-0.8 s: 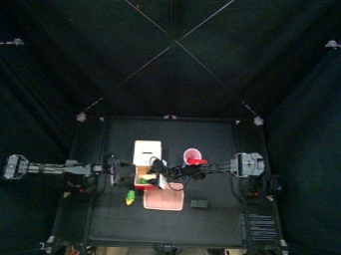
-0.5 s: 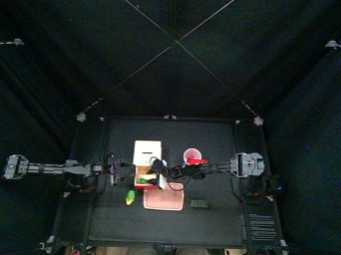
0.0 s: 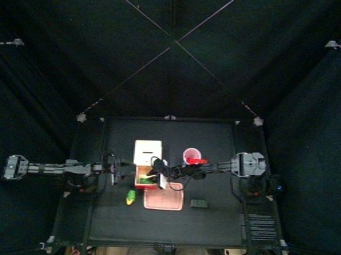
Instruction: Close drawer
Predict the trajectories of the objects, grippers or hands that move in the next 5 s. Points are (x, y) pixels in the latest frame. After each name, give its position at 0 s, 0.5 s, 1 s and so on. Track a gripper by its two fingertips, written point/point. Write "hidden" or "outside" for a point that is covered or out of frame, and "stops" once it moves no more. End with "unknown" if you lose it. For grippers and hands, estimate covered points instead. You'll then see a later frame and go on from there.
wooden drawer with red front: (146, 177) (146, 177) (146, 177) (146, 177) (146, 176) (146, 176) (146, 175) (146, 171) (146, 166) (147, 163) (147, 161)
green toy cucumber: (146, 182) (146, 182) (146, 182) (146, 182) (146, 181) (146, 180) (146, 179) (146, 174) (146, 170) hidden hidden
left gripper: (132, 165)/(132, 175) (136, 159)/(134, 161) (137, 153)/(136, 155) (139, 147)/(137, 149) (140, 146)/(139, 148) (142, 146)/(141, 147) stops
right gripper: (145, 179)/(145, 175) (151, 180)/(151, 178) (150, 185)/(150, 184) (149, 191)/(149, 189) (148, 190)/(148, 188) (147, 188)/(147, 187) (147, 187)/(147, 186) (147, 183)/(147, 181) (147, 178)/(147, 177) (148, 174)/(148, 173) (148, 170)/(148, 169)

